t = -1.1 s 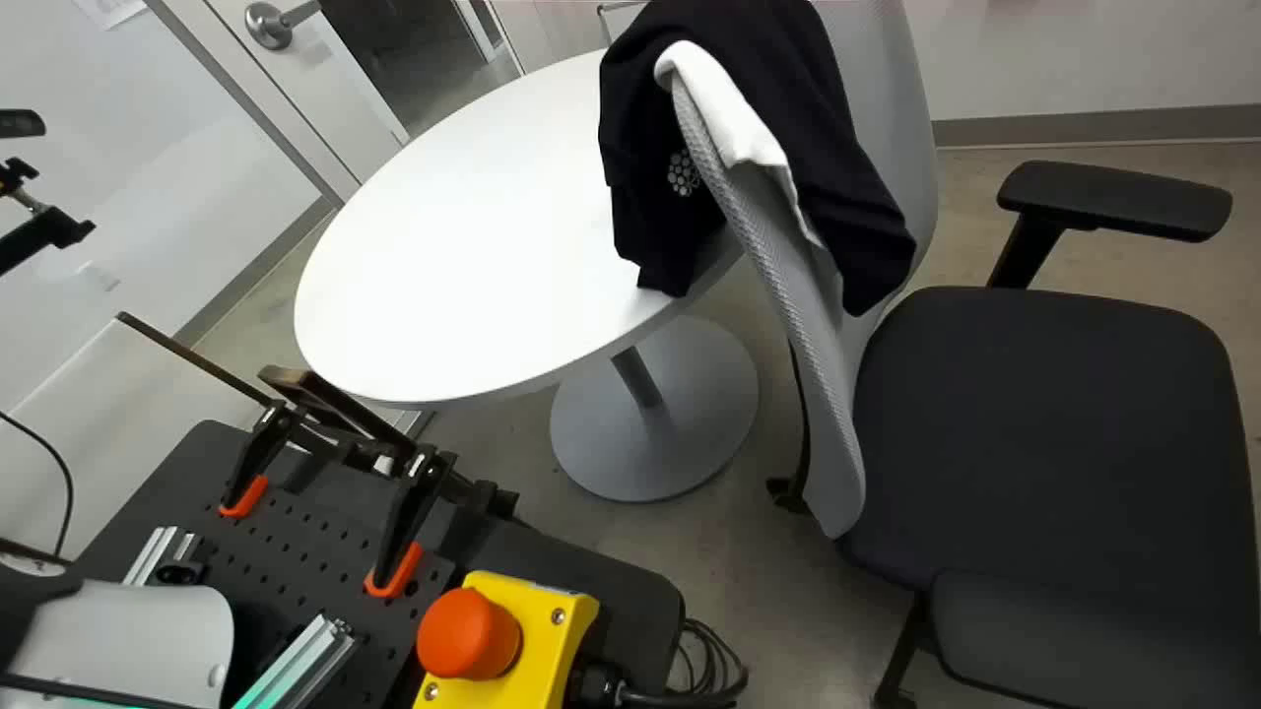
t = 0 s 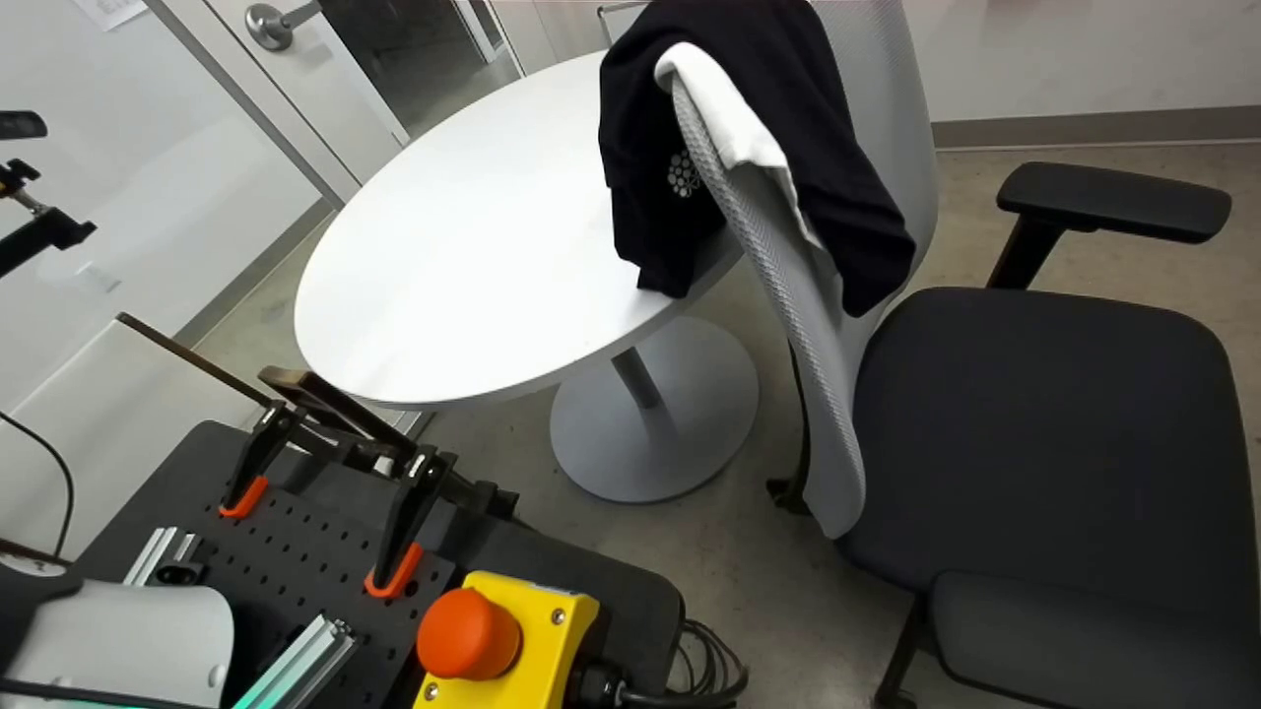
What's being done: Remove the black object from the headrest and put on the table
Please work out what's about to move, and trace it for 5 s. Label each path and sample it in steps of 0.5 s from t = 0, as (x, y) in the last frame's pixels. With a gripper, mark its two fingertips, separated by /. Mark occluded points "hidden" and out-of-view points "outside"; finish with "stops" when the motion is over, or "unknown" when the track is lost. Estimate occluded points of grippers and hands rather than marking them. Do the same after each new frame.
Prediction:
black shirt: (745, 134) (745, 134) (745, 134) (745, 134) (745, 134) (745, 134) (745, 134) (747, 135) (747, 135) (717, 120) (678, 91)
black robot gripper: outside outside outside outside (538, 24)/(557, 2) (576, 48)/(594, 14) (606, 64)/(621, 31) (626, 70)/(639, 47) (639, 62)/(649, 50) (644, 20)/(652, 10) outside

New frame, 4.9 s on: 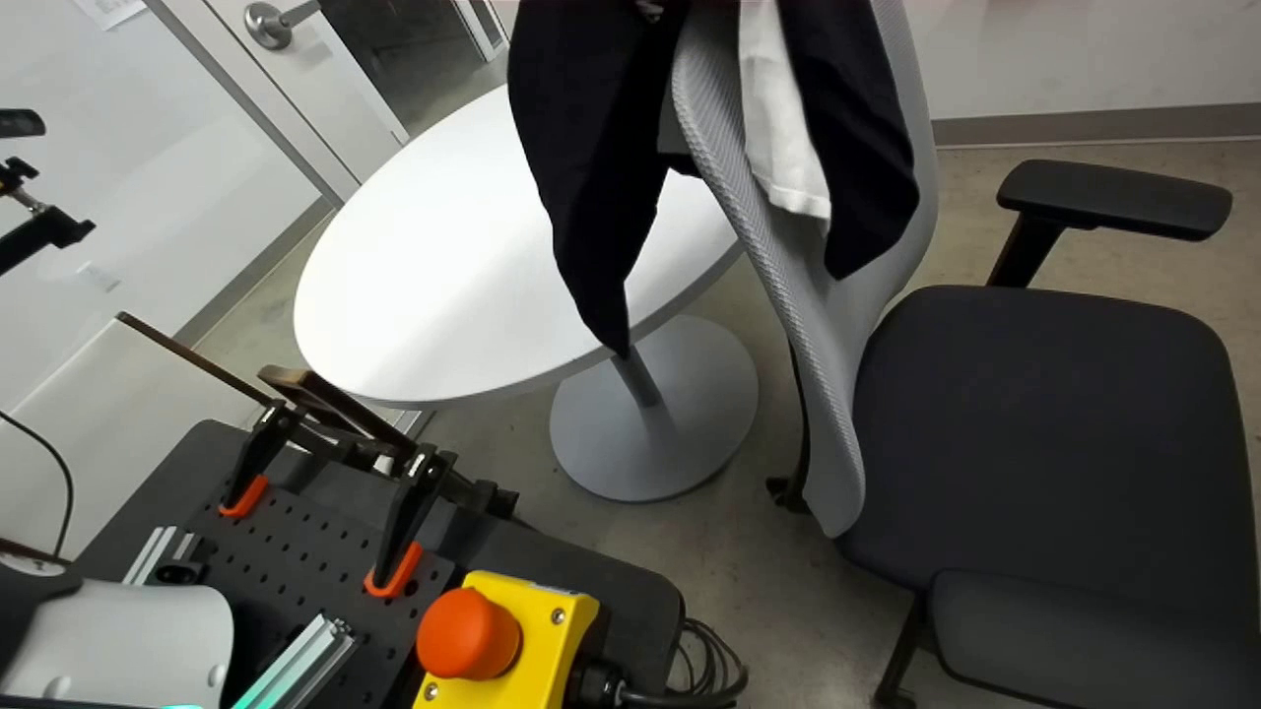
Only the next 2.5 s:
black shirt: (682, 95) (652, 65) (623, 35) (564, 33) (487, 50) (409, 66)

